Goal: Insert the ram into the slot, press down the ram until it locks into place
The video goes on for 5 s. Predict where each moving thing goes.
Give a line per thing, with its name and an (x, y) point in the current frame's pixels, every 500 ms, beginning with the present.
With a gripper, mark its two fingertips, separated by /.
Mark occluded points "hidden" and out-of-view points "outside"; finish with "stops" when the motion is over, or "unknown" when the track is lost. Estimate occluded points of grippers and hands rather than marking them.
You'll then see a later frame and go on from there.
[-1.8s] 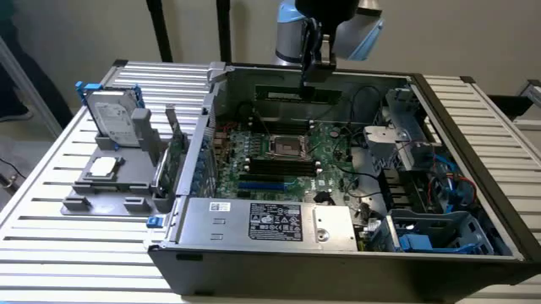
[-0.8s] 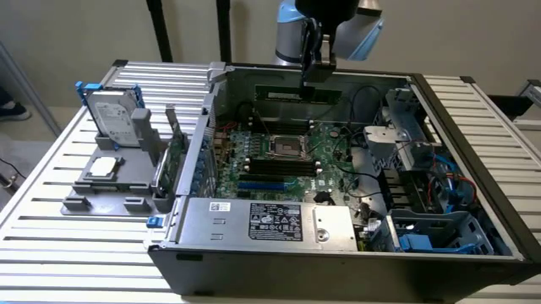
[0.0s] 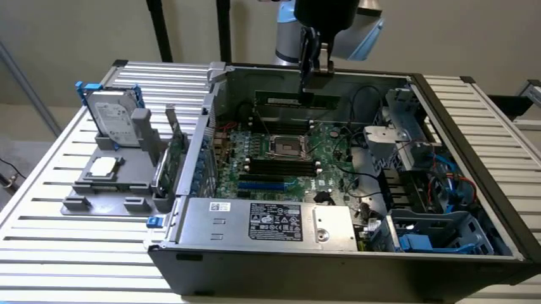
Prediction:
green RAM stick: (297, 101) (296, 105) (295, 109) (294, 113) (293, 117) (293, 121) (292, 125) (291, 129) (291, 133) (290, 138) (289, 141)
gripper: (306, 94)/(307, 95) (305, 98)/(305, 99) (304, 103)/(305, 104) (303, 107)/(304, 108) (302, 111)/(303, 112) (301, 115)/(302, 116) (300, 119)/(301, 120) (300, 123)/(300, 124) (299, 127)/(299, 128) (298, 130)/(298, 132) (297, 134)/(297, 135)

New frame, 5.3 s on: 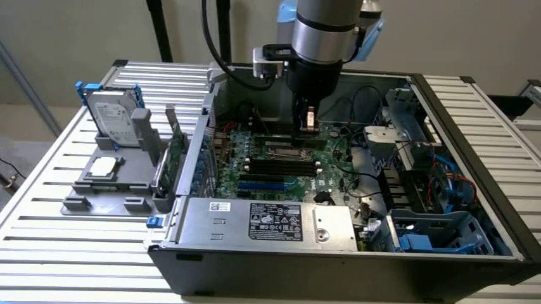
green RAM stick: (289, 144) (289, 148) (288, 152) (288, 156) (287, 159) (286, 162) stops
gripper: (297, 136)/(297, 137) (296, 140)/(296, 141) (295, 144)/(295, 145) (294, 148)/(294, 149) (292, 152)/(292, 153) (291, 155)/(291, 156) stops

